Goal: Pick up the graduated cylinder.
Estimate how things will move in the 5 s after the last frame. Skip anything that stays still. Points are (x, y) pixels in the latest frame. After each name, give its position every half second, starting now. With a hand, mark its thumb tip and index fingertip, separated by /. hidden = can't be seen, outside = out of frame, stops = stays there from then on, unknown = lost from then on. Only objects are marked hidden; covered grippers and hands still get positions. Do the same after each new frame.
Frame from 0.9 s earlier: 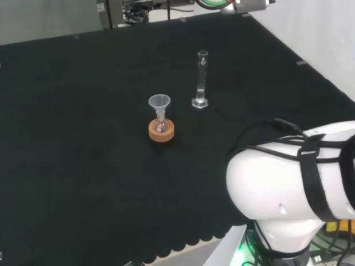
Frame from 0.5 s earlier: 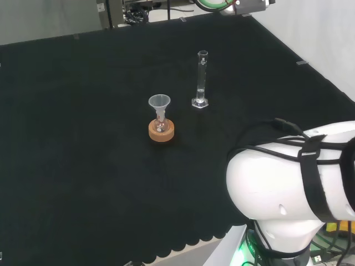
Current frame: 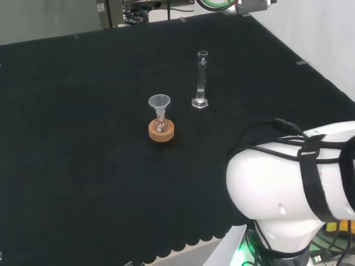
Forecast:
robot hand: outside outside (189, 11)/(199, 0) (196, 20)/(203, 1) (200, 35)/(207, 12) (204, 42)/(212, 18) (214, 36)/(221, 10) (218, 27)/(231, 6) (209, 56)/(214, 33) (205, 73)/(206, 48) (201, 78)/(202, 54)

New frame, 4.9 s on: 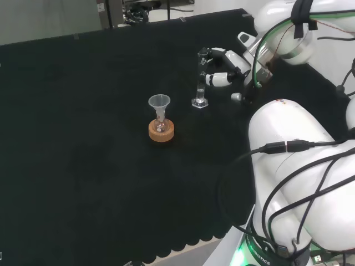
glass graduated cylinder: (201, 79) (201, 79) (201, 79) (201, 79) (201, 79) (201, 79) (203, 78) (204, 75) (205, 71) (206, 67) (208, 70)
robot hand: (201, 78)/(202, 53) (198, 79)/(200, 57) (198, 81)/(200, 60) (199, 81)/(200, 63) (197, 82)/(197, 64) (197, 81)/(196, 65) (198, 79)/(196, 67) (198, 75)/(196, 65) (198, 71)/(197, 62) (198, 66)/(197, 58) (199, 71)/(198, 61)

